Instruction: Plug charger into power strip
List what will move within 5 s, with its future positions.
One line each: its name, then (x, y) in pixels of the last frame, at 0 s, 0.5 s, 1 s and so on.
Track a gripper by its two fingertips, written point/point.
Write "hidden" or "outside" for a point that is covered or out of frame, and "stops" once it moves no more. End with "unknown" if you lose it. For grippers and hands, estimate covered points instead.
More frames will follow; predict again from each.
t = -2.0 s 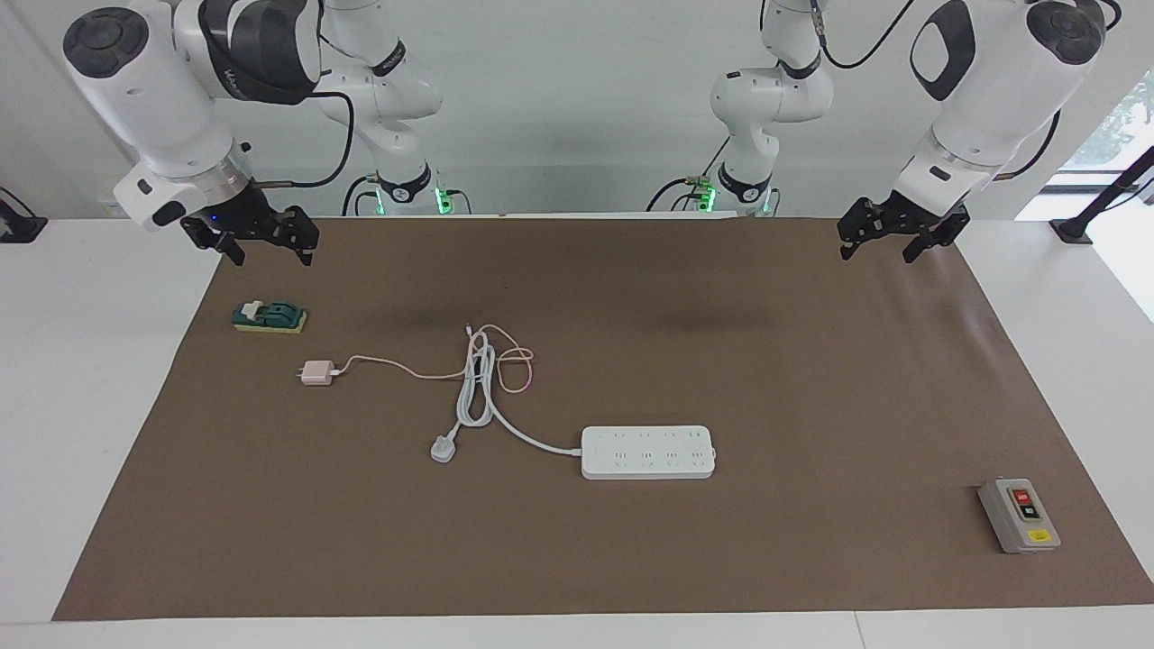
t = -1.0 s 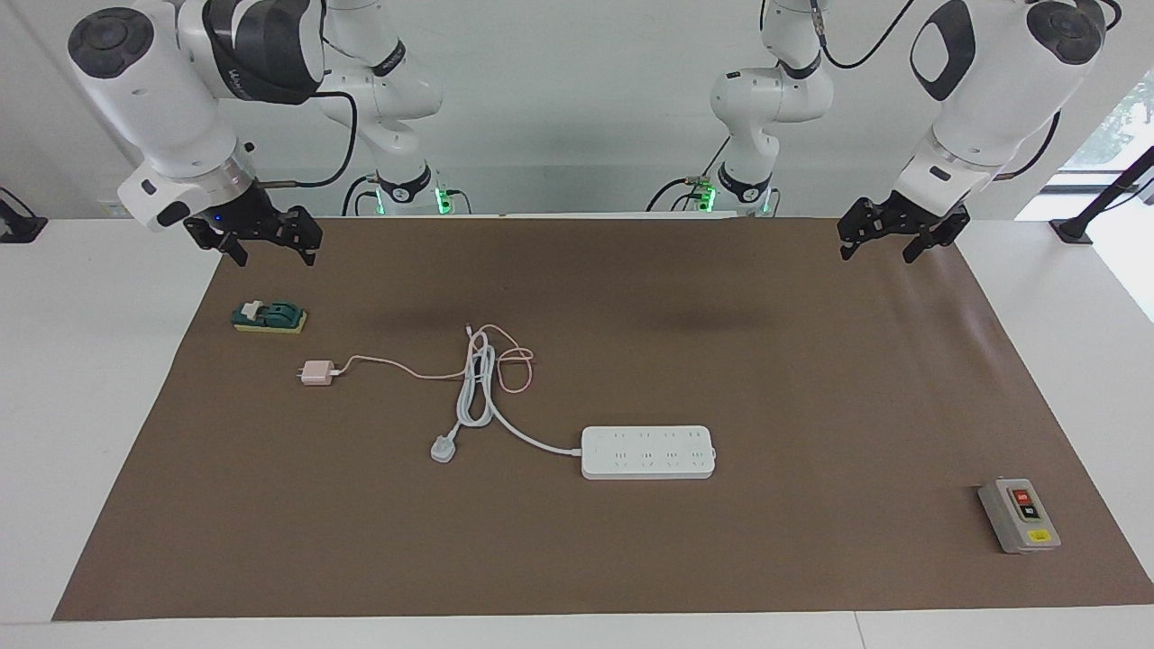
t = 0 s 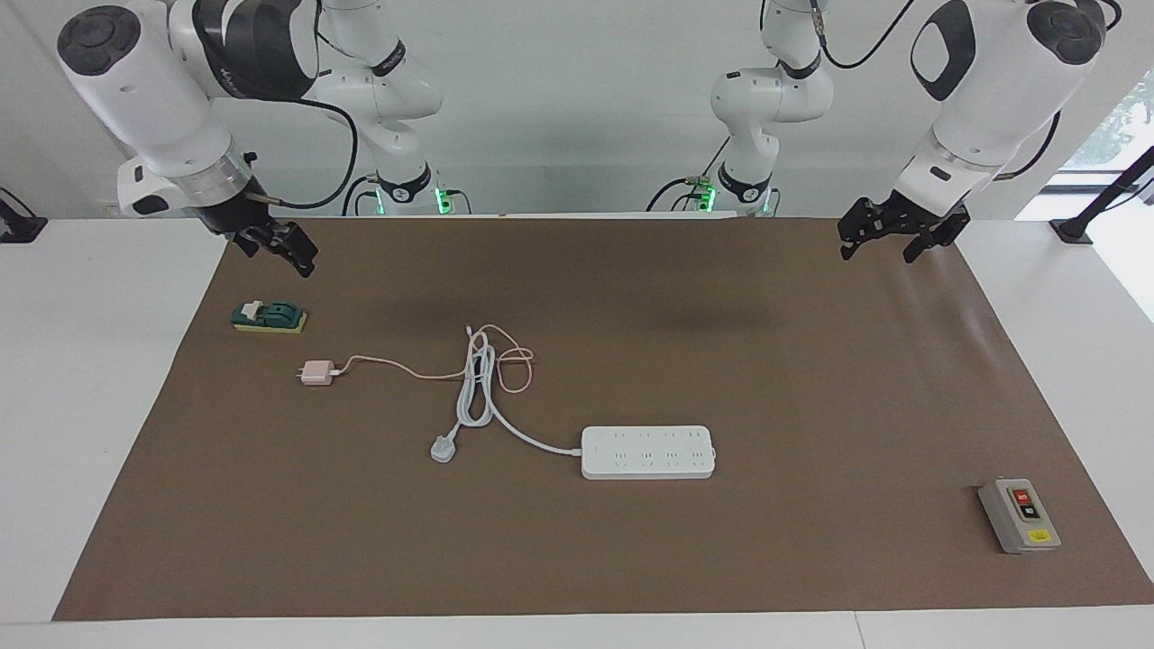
pink charger with cable: (317, 371) (317, 371) (317, 371) (317, 371) (317, 371) (317, 371) (317, 371) (317, 371) (317, 370) (321, 366) (358, 348)
robot's left gripper: (849, 254)/(907, 256) (849, 266)/(906, 268) (804, 277)/(844, 286) (747, 298)/(772, 312) (716, 302)/(728, 320) (695, 301)/(690, 325) (677, 289)/(668, 319) (669, 298)/(661, 327) (665, 324)/(656, 350) stops
robot's right gripper: (255, 253)/(306, 272) (269, 261)/(292, 300) (290, 284)/(284, 333) (294, 303)/(281, 351) (300, 314)/(295, 358) (308, 335)/(302, 378) (308, 349)/(299, 392) (316, 348)/(306, 391) (318, 352)/(311, 388) (321, 360)/(317, 381) (357, 339)/(353, 363)

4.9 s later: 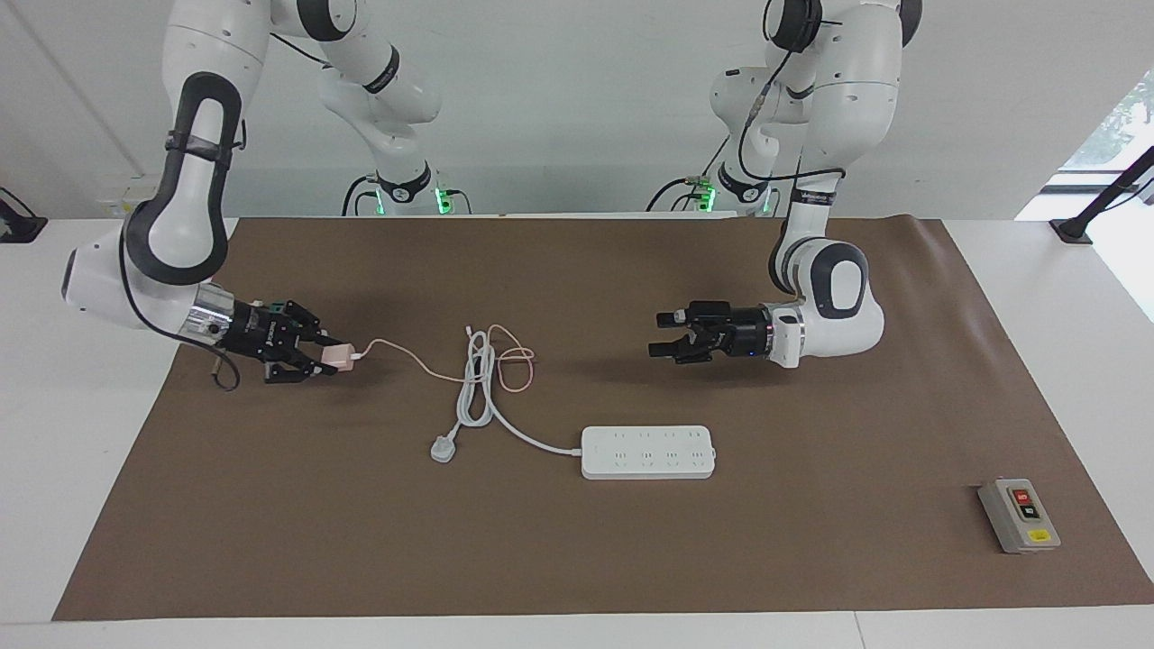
pink charger with cable: (337, 357) (414, 324) (486, 319) (552, 324) (587, 336) (616, 332) (623, 335) (621, 340) stops
robot's left gripper: (661, 322)/(653, 350) (659, 321)/(650, 350) (660, 322)/(650, 351) (659, 323)/(651, 353) (650, 324)/(642, 353) (639, 327)/(633, 357) (641, 330)/(635, 360) (640, 332)/(635, 362) (640, 335)/(636, 364) (632, 347)/(631, 358) (633, 348)/(632, 358)
robot's right gripper: (339, 348)/(336, 370) (415, 313)/(412, 338) (487, 308)/(487, 333) (553, 315)/(551, 339) (585, 326)/(583, 350) (621, 321)/(622, 344) (617, 326)/(617, 349) (617, 334)/(617, 357) stops

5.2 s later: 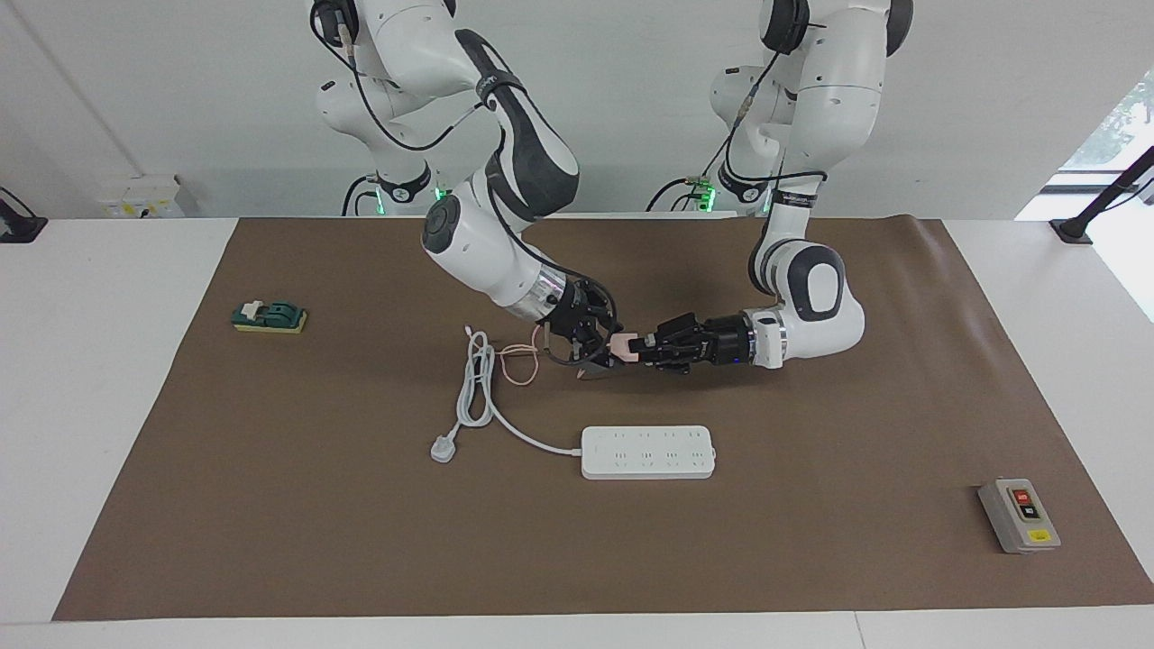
pink charger with cable: (624, 346) (629, 355) (663, 384) (719, 407) (780, 396) (827, 357) (863, 328) (884, 324) (889, 310) (888, 311) (876, 318)
robot's left gripper: (633, 348)/(633, 359) (638, 354)/(638, 365) (667, 381)/(669, 392) (730, 409)/(737, 420) (783, 395)/(794, 406) (832, 356)/(846, 362) (868, 329)/(882, 331) (891, 327)/(906, 327) (893, 310)/(908, 308) (896, 318)/(910, 313) (888, 322)/(897, 311)
robot's right gripper: (618, 332)/(619, 364) (612, 321)/(612, 369) (577, 323)/(574, 370) (484, 312)/(501, 350) (373, 291)/(413, 309) (297, 280)/(355, 286) (279, 280)/(340, 283) (267, 283)/(332, 284) (274, 266)/(340, 265) (274, 274)/(339, 274) (270, 284)/(335, 283)

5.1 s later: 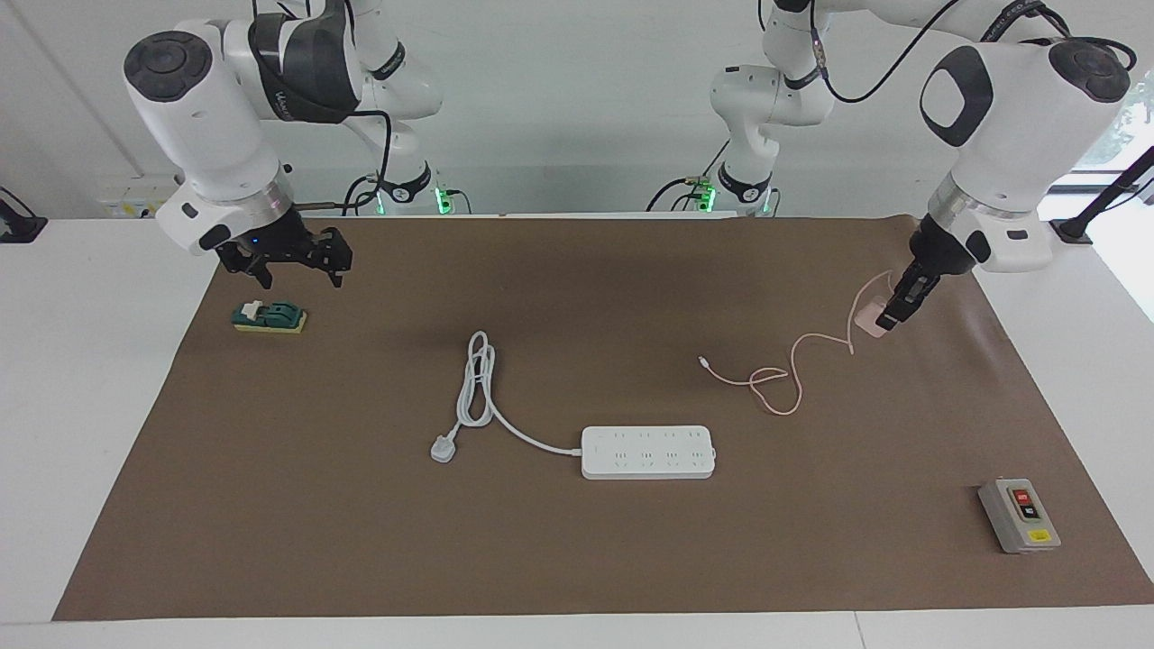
pink charger with cable: (875, 319) (828, 342) (764, 385) (745, 421) (698, 411) (709, 414) (707, 419) (699, 423) stops
robot's left gripper: (887, 323)/(894, 311) (833, 340)/(833, 324) (780, 392)/(776, 375) (761, 429)/(758, 411) (710, 417)/(708, 400) (722, 421)/(719, 404) (720, 429)/(718, 412) (710, 430)/(708, 414) stops
robot's right gripper: (270, 283)/(335, 282) (268, 271)/(334, 270) (269, 264)/(334, 263) (269, 263)/(333, 263) (260, 263)/(325, 263) (242, 255)/(307, 257) stops

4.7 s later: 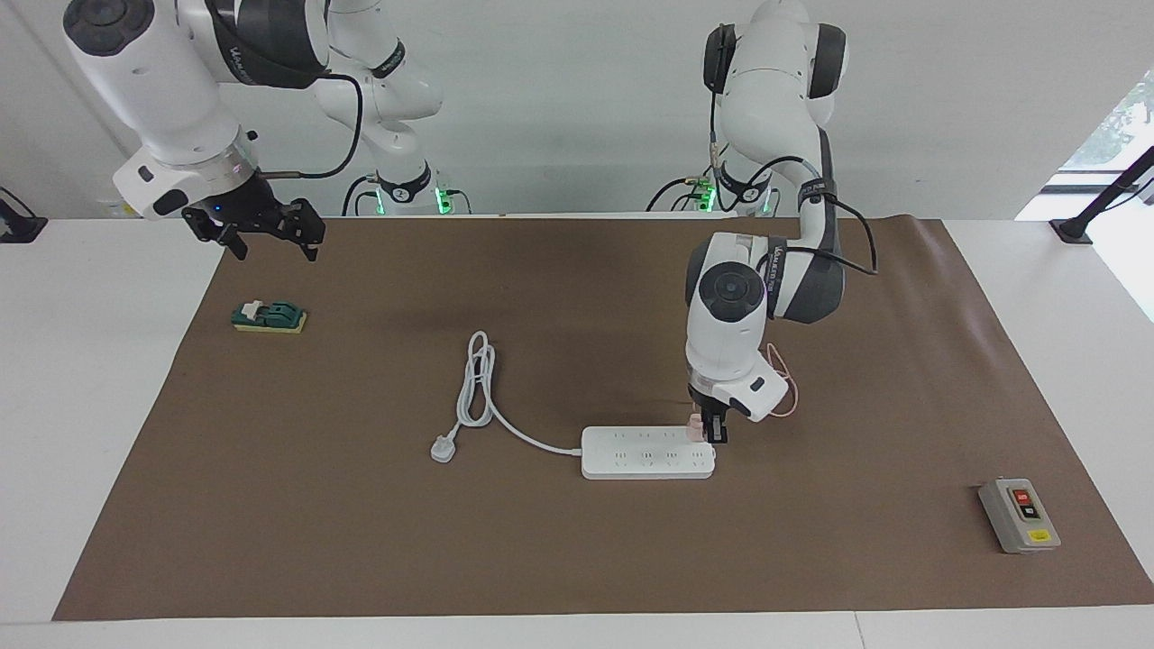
robot's left gripper: (710, 434)/(708, 417) (707, 431)/(705, 415) (706, 434)/(705, 418) (705, 433)/(704, 417) (705, 433)/(703, 417) (705, 434)/(704, 419) (706, 434)/(704, 419) (711, 440)/(706, 393) (762, 407)/(758, 357) (849, 368)/(867, 324) (948, 256)/(988, 232)

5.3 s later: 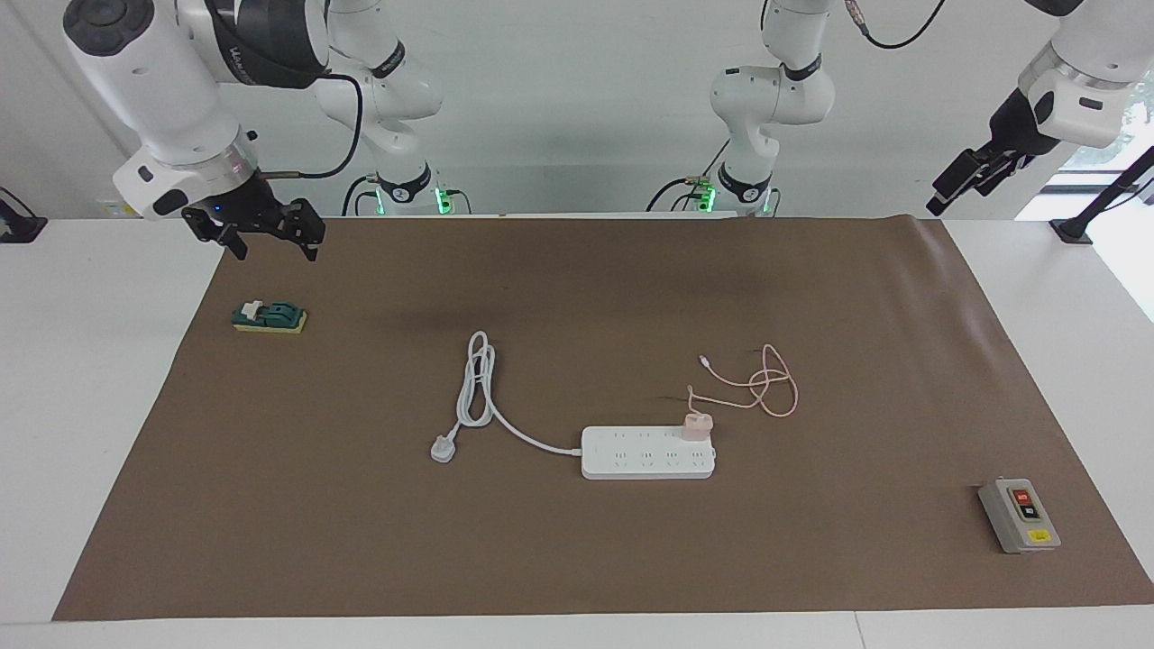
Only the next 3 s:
robot's left gripper: (937, 208)/(981, 189) (914, 208)/(962, 191) (913, 211)/(966, 201) (894, 220)/(948, 211) (872, 241)/(928, 236) (848, 246)/(906, 244) (840, 242)/(897, 240)

